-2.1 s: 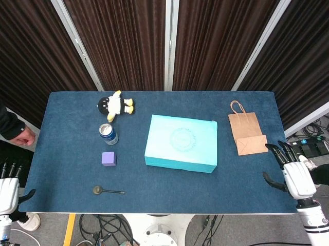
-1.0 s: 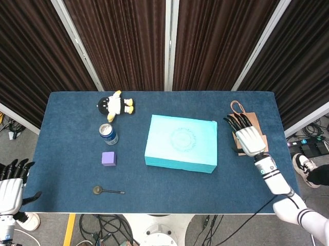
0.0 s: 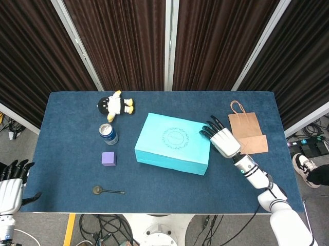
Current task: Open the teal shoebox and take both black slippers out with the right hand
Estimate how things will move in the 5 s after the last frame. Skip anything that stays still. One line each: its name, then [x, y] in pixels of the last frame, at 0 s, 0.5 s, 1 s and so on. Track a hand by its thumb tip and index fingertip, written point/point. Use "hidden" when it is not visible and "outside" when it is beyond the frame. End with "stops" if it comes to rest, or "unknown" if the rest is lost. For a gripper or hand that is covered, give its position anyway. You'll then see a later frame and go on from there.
teal shoebox: [174, 144] [178, 141] [184, 136] [188, 119] [186, 123] [185, 125] stops
black slipper: hidden hidden [181, 152] [182, 152] [181, 152] [181, 152] [181, 152] [180, 153] [178, 152] [179, 145] [175, 151]
right robot hand: [210, 146]/[199, 132] [218, 142]/[212, 127] [231, 134]/[231, 116] [217, 113]/[228, 104] [222, 130]/[228, 110] [219, 149]/[215, 124] [203, 161]/[188, 134] [193, 159]/[180, 139] [186, 155]/[176, 141] [193, 151]/[179, 135] [195, 157]/[180, 137]

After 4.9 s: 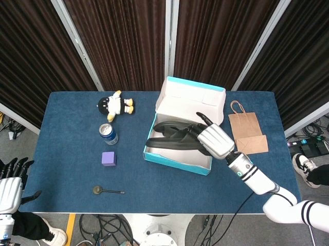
black slipper: [179, 142] [158, 182] [139, 179] [139, 171] stops
black slipper: [183, 131] [183, 131] [183, 131] [183, 131] [183, 131] [183, 131] [182, 132] [182, 134] [182, 136] [181, 133] [188, 137]
right robot hand: [199, 150]/[185, 130] [178, 185]/[162, 165] [154, 181]/[141, 166] [162, 176]/[145, 156] [190, 160]/[172, 132] [195, 144]/[180, 120] [188, 142]/[174, 120] [186, 145]/[173, 123] [184, 143]/[175, 125] [186, 140]/[174, 121] [200, 142]/[189, 123]

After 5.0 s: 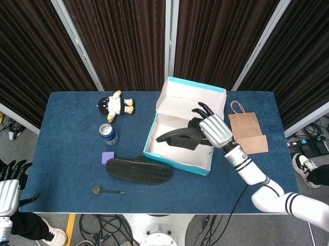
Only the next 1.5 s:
black slipper: [188, 137] [199, 177] [204, 188] [210, 188]
right robot hand: [200, 142]/[189, 123] [212, 179]/[198, 160] [215, 189]/[199, 169] [217, 183]/[199, 159]

